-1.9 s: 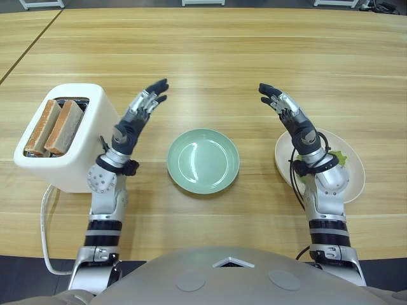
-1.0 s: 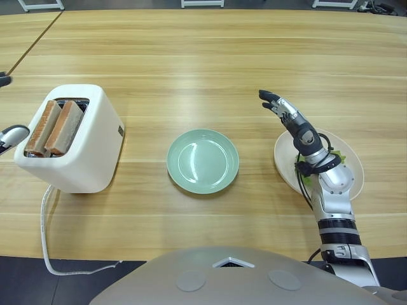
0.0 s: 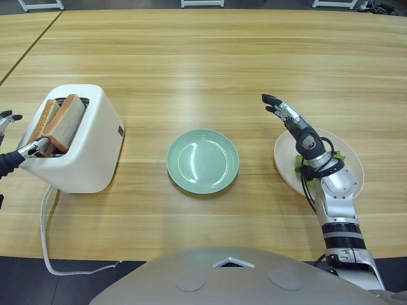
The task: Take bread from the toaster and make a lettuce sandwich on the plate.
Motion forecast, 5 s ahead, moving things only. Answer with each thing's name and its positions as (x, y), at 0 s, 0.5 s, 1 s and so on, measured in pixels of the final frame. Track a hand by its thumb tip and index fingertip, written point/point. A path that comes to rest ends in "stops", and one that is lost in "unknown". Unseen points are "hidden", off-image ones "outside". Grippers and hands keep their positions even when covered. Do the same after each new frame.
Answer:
slice of white bread: (48, 132) (44, 129) (45, 122) (52, 94) (106, 93) (184, 123) (192, 141) (199, 158) (201, 161) stops
green lettuce leaf: (319, 169) (319, 169) (319, 169) (319, 169) (319, 169) (319, 169) (319, 169) (319, 169) (317, 160) (315, 148) (294, 135)
cream plate: (319, 165) (319, 165) (319, 165) (319, 165) (319, 165) (319, 165) (319, 165) (319, 165) (320, 162) (320, 159) (321, 156)
left robot hand: (47, 140)/(21, 117) (41, 146)/(27, 129) (38, 136)/(26, 120) (36, 91)/(19, 74) (91, 83)/(77, 66) (179, 121)/(173, 99) (183, 143)/(179, 111) (188, 165)/(185, 122) (185, 169)/(184, 131) (180, 168)/(180, 138) (176, 167)/(177, 144)
right robot hand: (309, 140)/(266, 108) (310, 142)/(267, 108) (311, 141)/(268, 107) (309, 139)/(267, 106) (305, 135)/(263, 102) (302, 135)/(266, 102) (311, 147)/(286, 114) (319, 160)/(306, 125) (318, 157)/(308, 129) (314, 151)/(305, 130) (294, 143)/(284, 129)

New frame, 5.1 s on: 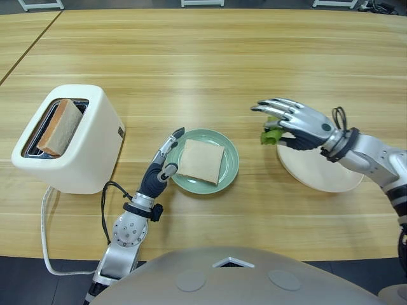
green lettuce leaf: (275, 132) (216, 145) (207, 159) (210, 160) (213, 162) (210, 165) (207, 167) (211, 169) (212, 167) (213, 167) (209, 167)
left robot hand: (176, 166)/(177, 143) (177, 166)/(179, 142) (177, 167)/(180, 144) (179, 168)/(181, 145) (180, 168)/(182, 145) (180, 168)/(179, 146) (179, 167)/(175, 147) (185, 169)/(181, 148) stops
right robot hand: (277, 141)/(265, 126) (216, 149)/(205, 139) (209, 173)/(188, 142) (226, 174)/(201, 139) (242, 174)/(214, 137) (238, 189)/(210, 154) (233, 203)/(206, 170) (219, 195)/(192, 163) (232, 177)/(205, 142) (252, 192)/(223, 156) (240, 200)/(213, 166)

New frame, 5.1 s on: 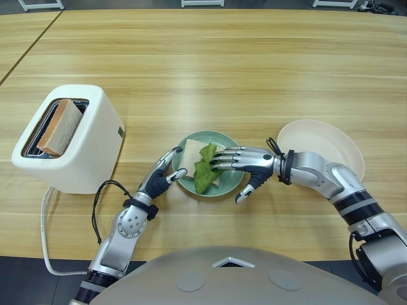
slice of white bread: (63, 130) (63, 130) (63, 130) (63, 129) (62, 128) (62, 125) (34, 64) (149, 94) (211, 133) (219, 155) (219, 160)
left robot hand: (186, 171)/(182, 150) (176, 169)/(180, 126) (167, 168)/(178, 102) (85, 132)/(52, 86) (62, 144)/(41, 126) (60, 139)/(45, 121) (3, 76)/(0, 58) (132, 102)/(126, 80) (197, 139)/(200, 121) (206, 168)/(208, 141) (209, 189)/(207, 146)
right robot hand: (237, 201)/(211, 168) (239, 184)/(215, 146) (242, 167)/(219, 125) (250, 163)/(229, 118) (247, 169)/(226, 126) (246, 171)/(226, 128) (247, 166)/(228, 123) (252, 140)/(242, 98) (256, 129)/(249, 89) (251, 135)/(242, 95) (247, 146)/(236, 109)

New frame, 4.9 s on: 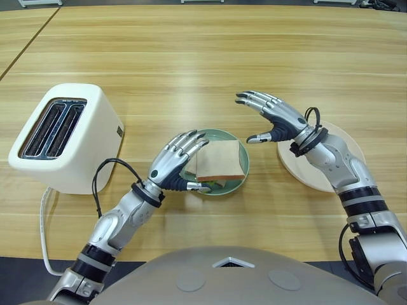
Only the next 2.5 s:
slice of white bread: (207, 163) (207, 162) (207, 162) (205, 153) (202, 138) (198, 123)
slice of white bread: (219, 160) (219, 160) (219, 160) (216, 150) (211, 134) (206, 117)
green lettuce leaf: (214, 168) (214, 167) (214, 167) (211, 157) (206, 141) (202, 125)
green plate: (212, 162) (212, 162) (212, 162) (209, 152) (205, 136) (200, 120)
left robot hand: (210, 187)/(208, 141) (203, 198)/(204, 165) (197, 209)/(199, 189) (186, 204)/(190, 186) (173, 188)/(178, 163) (159, 172)/(166, 141)
right robot hand: (247, 140)/(236, 101) (246, 167)/(236, 139) (245, 193)/(237, 178) (251, 196)/(237, 179) (260, 183)/(238, 156) (270, 169)/(238, 133)

